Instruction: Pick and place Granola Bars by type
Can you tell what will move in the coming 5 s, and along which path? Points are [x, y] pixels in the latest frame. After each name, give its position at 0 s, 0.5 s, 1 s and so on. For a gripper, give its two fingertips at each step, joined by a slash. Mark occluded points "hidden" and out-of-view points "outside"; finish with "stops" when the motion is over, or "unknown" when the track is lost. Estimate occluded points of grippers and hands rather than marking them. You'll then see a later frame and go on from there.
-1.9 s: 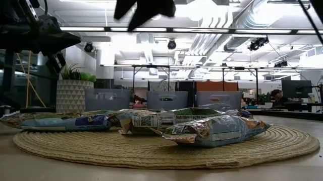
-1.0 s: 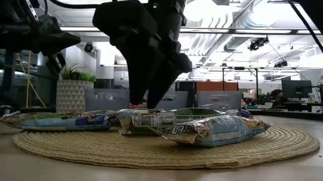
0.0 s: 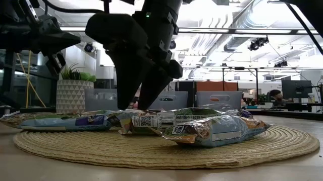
blue and orange granola bar: [134, 116] [134, 116] [136, 116] [137, 116] [126, 87] [111, 51] [114, 23] [182, 27] [207, 60] [219, 95] [219, 103]
blue and purple granola bar: [62, 122] [62, 122] [64, 122] [64, 122] [60, 123] [54, 124] [50, 125] stops
light blue foil granola bar: [215, 131] [215, 131] [216, 131] [217, 131] [220, 132] [224, 133] [227, 134] stops
round woven placemat: [167, 143] [167, 143] [168, 143] [169, 143] [167, 145] [165, 148] [163, 150] stops
robot's right gripper: [121, 109]/[138, 111] [119, 115]/[137, 116] [121, 124]/[139, 123] [131, 136]/[144, 134] [125, 123]/[132, 124] [79, 79]/[86, 85] [111, 17]/[115, 21] [183, 31]/[185, 31] [210, 65]/[211, 65] [216, 98]/[217, 97] [213, 102]/[214, 102]

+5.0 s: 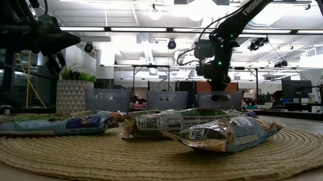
robot's left gripper: [79, 41]/[79, 41] [79, 41]/[79, 41] [79, 41]/[79, 41] [79, 41]/[79, 41] [80, 41]/[80, 41] [79, 41]/[79, 41] [78, 40]/[78, 40] [77, 34]/[77, 34] stops
robot's right gripper: [213, 102]/[214, 102] [210, 100]/[213, 100] [197, 78]/[200, 79] [174, 55]/[178, 58] [156, 37]/[160, 42] [147, 23]/[151, 31] [146, 7]/[151, 19] [207, 30]/[216, 38] [213, 59]/[230, 62] [215, 84]/[236, 83] [217, 106]/[241, 102]

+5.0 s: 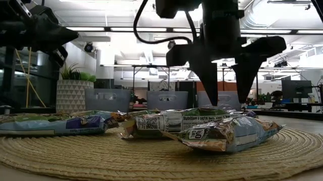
blue and purple granola bar: [238, 117] [238, 117] [239, 117] [241, 117] [231, 105] [202, 78] [174, 51] [155, 33] [142, 19] [116, 34] [112, 69]
robot's right gripper: [217, 106]/[241, 102] [218, 124]/[242, 120] [215, 129]/[236, 126] [219, 127]/[230, 126] [221, 126]/[228, 125] [211, 104]/[218, 104] [169, 58]/[174, 61] [135, 22]/[138, 26] [137, 9]/[139, 13] [108, 25]/[110, 27] [96, 77]/[98, 78]

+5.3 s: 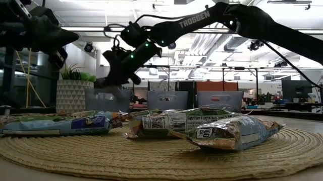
blue and purple granola bar: [110, 90] [115, 104] hidden hidden hidden hidden hidden hidden hidden hidden hidden
blue and purple granola bar: [150, 117] [150, 117] [150, 117] [150, 117] [150, 117] [150, 117] [150, 117] [149, 117] [148, 118] [146, 117] [143, 117]
robot's right gripper: [104, 84]/[106, 86] [109, 90]/[113, 92] [107, 77]/[112, 80] [114, 28]/[118, 35] [128, 54]/[137, 61] [142, 101]/[153, 106] [147, 110]/[158, 113] [143, 109]/[154, 112] [142, 120]/[153, 122] [146, 132]/[154, 130] [147, 131]/[151, 130]

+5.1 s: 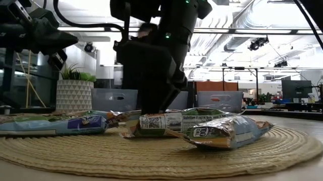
blue and purple granola bar: [143, 117] [129, 112] [111, 64] [117, 45] [123, 26] [118, 29] [112, 61] [113, 89] [115, 101] hidden hidden
blue and purple granola bar: [52, 125] [45, 126] stops
round woven placemat: [158, 148] [150, 148] stops
robot's right gripper: [144, 130]/[148, 128] [126, 119]/[130, 120] [97, 64]/[102, 68] [101, 15]/[105, 20] [118, 24]/[121, 26] [118, 26]/[121, 28] [107, 67]/[109, 68] [108, 88]/[111, 89] [112, 94]/[116, 95] [107, 78]/[113, 80] [102, 35]/[107, 41]

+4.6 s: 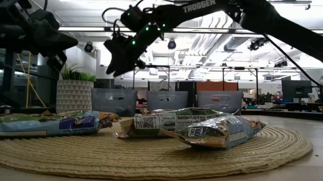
green granola bar: [175, 123] [175, 123] [175, 123] [175, 123] [175, 123] [175, 123] [175, 123] [175, 123] [173, 123] [169, 123] [164, 123]
light blue foil granola bar: [219, 132] [219, 132] [219, 132] [219, 132] [219, 132] [219, 132] [219, 132] [219, 132] [217, 132] [213, 132] [207, 133]
round woven placemat: [150, 148] [150, 148] [150, 148] [150, 148] [150, 148] [150, 148] [150, 148] [150, 148] [149, 149] [145, 150] [142, 150]
robot's right gripper: [108, 72]/[114, 74] [98, 22]/[103, 30] outside outside [49, 34]/[60, 49] [59, 73]/[66, 80] [61, 101]/[68, 100] [52, 113]/[62, 109] [53, 112]/[62, 108] [38, 116]/[51, 117] [18, 134]/[43, 132]

